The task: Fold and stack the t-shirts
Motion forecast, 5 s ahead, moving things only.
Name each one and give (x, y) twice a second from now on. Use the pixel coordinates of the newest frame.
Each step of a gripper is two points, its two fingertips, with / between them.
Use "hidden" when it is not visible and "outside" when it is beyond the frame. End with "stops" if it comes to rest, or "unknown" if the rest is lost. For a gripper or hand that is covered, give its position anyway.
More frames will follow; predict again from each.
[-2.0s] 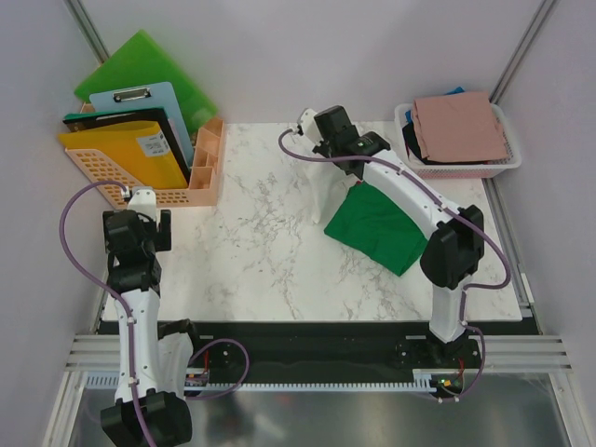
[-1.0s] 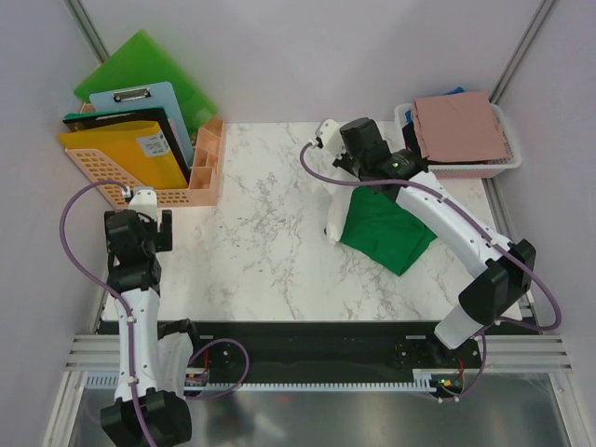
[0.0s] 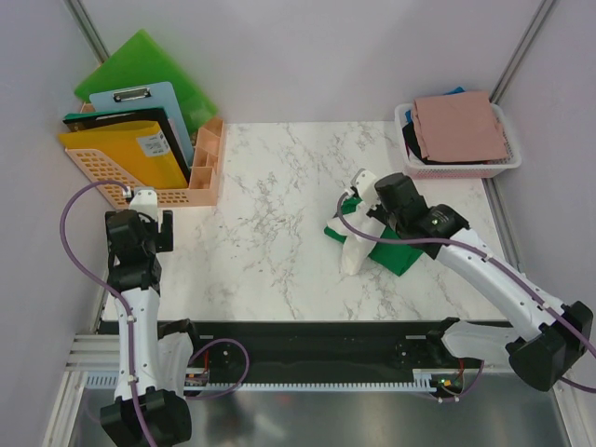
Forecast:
white t-shirt: (360, 233) (363, 237) (369, 238) (378, 247) (383, 253) stops
robot's left gripper: (122, 234)/(159, 232) (124, 234)/(161, 232) (127, 233)/(164, 233) (128, 233)/(164, 233) (131, 233)/(167, 233) (228, 197)/(252, 218) (234, 214)/(257, 229) (220, 213)/(245, 226) stops
robot's right gripper: (397, 208)/(397, 208) (399, 223)/(399, 223) (407, 238)/(407, 238) (409, 266)/(431, 239) (422, 270)/(444, 242) (427, 258)/(453, 234) (370, 233)/(394, 209) (336, 260)/(354, 235) (333, 266)/(350, 241) (341, 253)/(350, 239) (346, 250)/(347, 249)

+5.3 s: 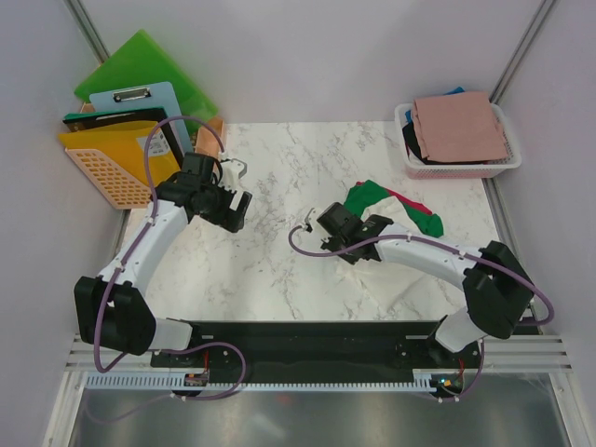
robot's left gripper: (216, 212)/(242, 225) (215, 214)/(241, 227) (214, 214)/(240, 227) (214, 215)/(240, 228) (200, 202)/(229, 216) (199, 202)/(228, 216) (191, 203)/(220, 217) stops
robot's right gripper: (349, 251)/(349, 251) (351, 263)/(351, 263) (341, 285)/(345, 273) (345, 275)/(359, 245) (400, 265)/(418, 238) (410, 276)/(426, 246) (413, 281)/(427, 249) (402, 283)/(417, 252) (403, 256)/(428, 237) (436, 257)/(458, 251) (425, 275)/(438, 268)

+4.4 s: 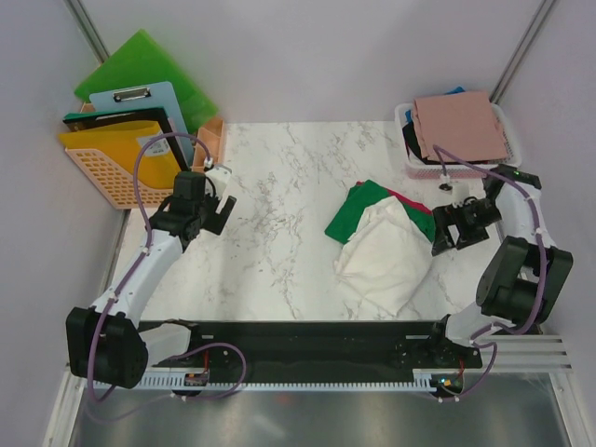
robot's left gripper: (188, 204)/(218, 218) (191, 206)/(220, 220) (190, 206)/(219, 221) (189, 206)/(219, 220) (229, 213)/(252, 230) (295, 259)/(308, 271) (340, 254)/(348, 263) (342, 275)/(350, 284) (347, 284)/(347, 284) (344, 275)/(344, 275) (342, 261)/(342, 261)
robot's right gripper: (431, 253)/(453, 247) (427, 275)/(441, 268) (420, 271)/(430, 266) (429, 271)/(441, 266) (416, 270)/(425, 267) (410, 276)/(419, 277) (410, 276)/(419, 277) (411, 277)/(418, 276) (413, 279)/(414, 279) (416, 276)/(416, 276) (415, 265)/(415, 265)

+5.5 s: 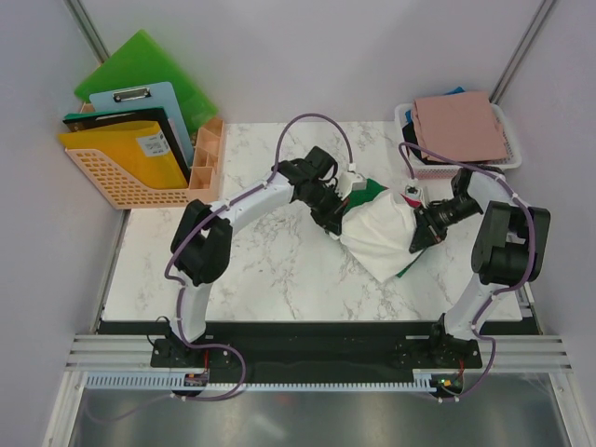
robot's left gripper: (340, 233)/(340, 233) (336, 217)/(336, 217) (339, 247)/(339, 247) (356, 265)/(356, 265) (347, 256)/(347, 256) (336, 245)/(336, 245) (324, 247)/(329, 256) (282, 197)/(292, 208) (266, 202)/(277, 213) (261, 203)/(272, 213) (261, 208)/(272, 219)
robot's right gripper: (410, 249)/(410, 249) (406, 237)/(406, 237) (408, 233)/(408, 233) (408, 225)/(408, 225) (409, 226)/(410, 226) (407, 230)/(411, 225) (421, 236)/(433, 224) (421, 241)/(434, 226) (406, 234)/(414, 223) (412, 239)/(421, 229) (406, 240)/(414, 234)

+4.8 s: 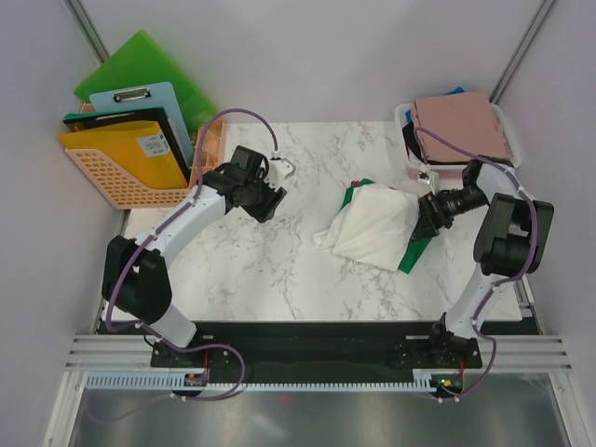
white t-shirt: (373, 227) (371, 227) (366, 224) (371, 218) (385, 220) stops
green t-shirt: (389, 224) (389, 224) (387, 222) (392, 216) (400, 217) stops
red t-shirt: (387, 213) (387, 213) (387, 211) (391, 205) (399, 206) stops
robot's left gripper: (262, 206)/(273, 216) (261, 209)/(272, 219) (262, 211)/(273, 221) (262, 214)/(272, 224) (263, 215)/(273, 225) (260, 221)/(270, 231) (249, 210)/(260, 221) (236, 211)/(248, 223) (236, 211)/(248, 223) (238, 216)/(249, 227) (247, 221)/(257, 232)
robot's right gripper: (410, 239)/(418, 232) (399, 237)/(404, 232) (398, 234)/(398, 234) (403, 219)/(403, 219) (412, 232)/(418, 227) (427, 241)/(440, 228) (417, 242)/(432, 226) (398, 215)/(415, 206) (397, 220)/(415, 211) (412, 174)/(435, 159) (418, 265)/(437, 244)

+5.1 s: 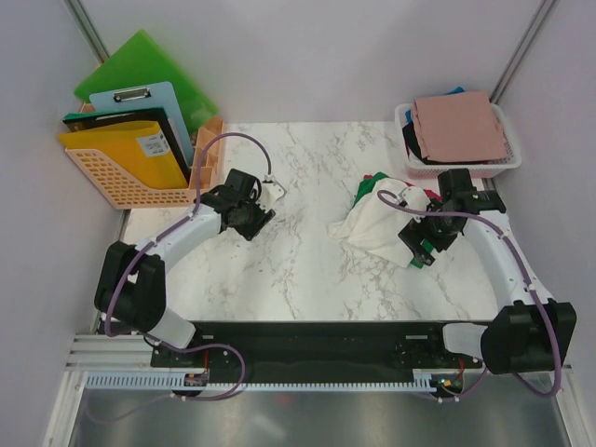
white t-shirt: (386, 222) (386, 222) (386, 222) (388, 220) (390, 219) (392, 217) (396, 213) (399, 210) (399, 210) (398, 211) (392, 219)
robot's right gripper: (417, 260)/(436, 237) (392, 255)/(406, 227) (376, 279)/(383, 248) (380, 266)/(391, 237) (383, 264)/(394, 236) (396, 255)/(396, 255) (405, 237)/(406, 237) (408, 232)/(417, 214) (409, 235)/(424, 208) (405, 246)/(427, 220) (422, 229)/(451, 216)

